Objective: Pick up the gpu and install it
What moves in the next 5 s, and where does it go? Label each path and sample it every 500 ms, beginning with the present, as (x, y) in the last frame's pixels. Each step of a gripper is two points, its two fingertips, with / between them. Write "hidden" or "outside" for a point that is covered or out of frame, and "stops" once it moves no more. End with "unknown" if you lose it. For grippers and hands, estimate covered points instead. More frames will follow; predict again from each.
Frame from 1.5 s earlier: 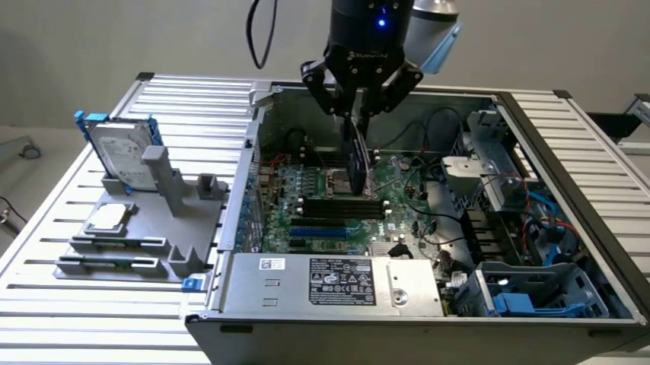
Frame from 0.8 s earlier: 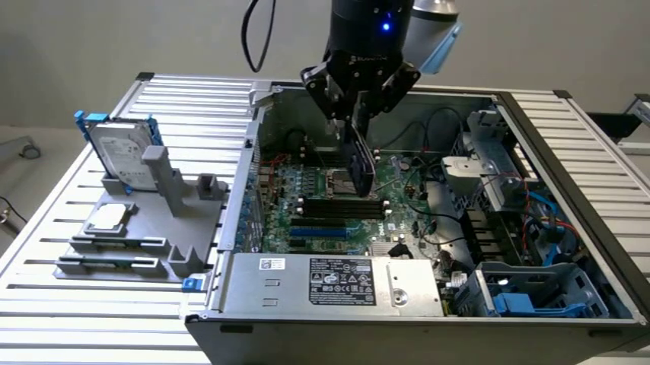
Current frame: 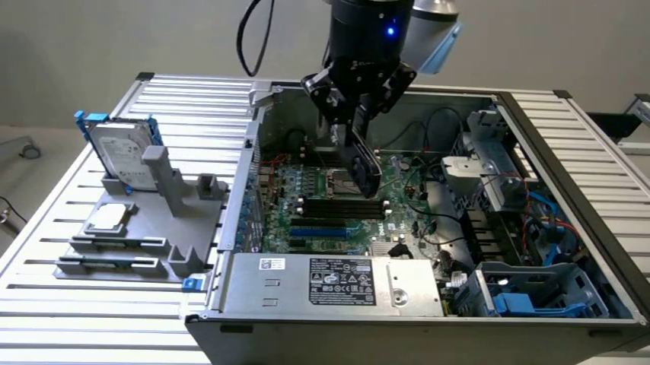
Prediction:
graphics card with black cooler: (353, 153) (352, 154) (351, 154) (350, 154) (349, 155) (348, 156) (347, 157) (346, 158) stops
gripper: (355, 138)/(344, 141) (355, 139)/(344, 143) (354, 140)/(344, 144) (353, 141)/(344, 146) (352, 143)/(344, 148) (352, 144)/(344, 150) (351, 145)/(344, 151) (350, 146)/(345, 153) (349, 147)/(345, 155) stops

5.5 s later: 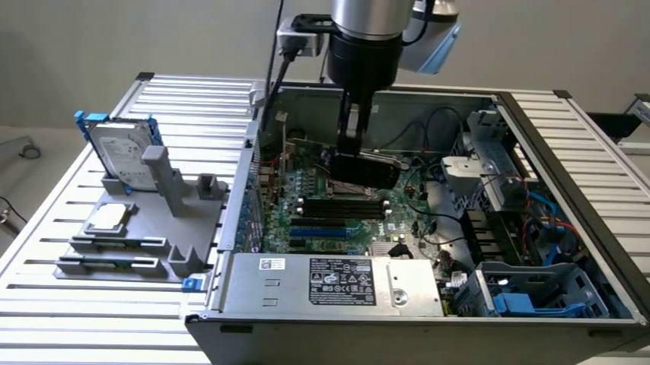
graphics card with black cooler: (343, 164) (342, 166) (339, 168) (335, 173) (331, 179) (330, 183) (329, 188) (328, 194) (326, 199) (324, 202) (322, 204)
gripper: (347, 154)/(345, 162) (346, 156)/(346, 165) (343, 159)/(343, 167) (338, 163)/(338, 171) (334, 170)/(334, 179) (333, 174)/(333, 183) (331, 177)/(332, 186) (331, 183)/(331, 193) (330, 189)/(330, 198) (327, 193)/(327, 202) (326, 194)/(327, 203)

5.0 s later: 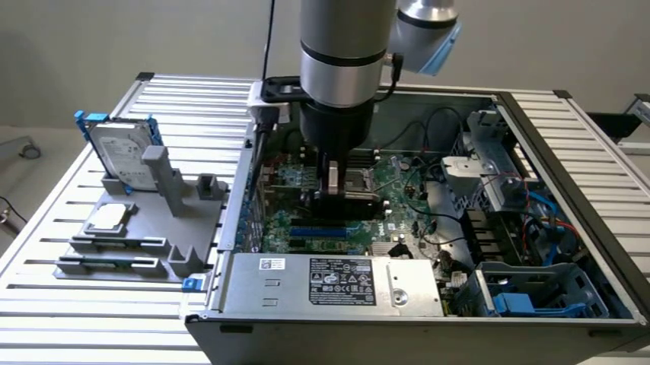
graphics card with black cooler: (322, 204) (321, 206) (320, 209) (319, 211) (318, 213) (317, 215) stops
gripper: (326, 194)/(327, 203) (325, 197)/(325, 206) (324, 201)/(325, 210) (324, 203)/(324, 212) (323, 204)/(323, 214) stops

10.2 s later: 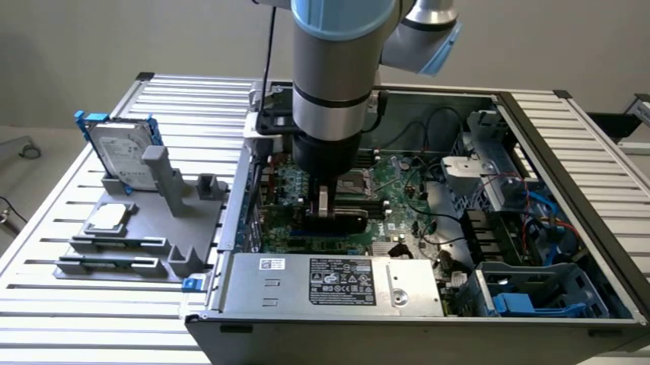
gripper: (317, 210)/(317, 220) (317, 211)/(317, 221) (317, 211)/(317, 221) (317, 211)/(317, 221) (317, 212)/(317, 221) (317, 211)/(318, 221) (318, 202)/(318, 221) (318, 194)/(318, 216) (318, 191)/(318, 212) (318, 199)/(318, 205) (317, 201)/(317, 202)

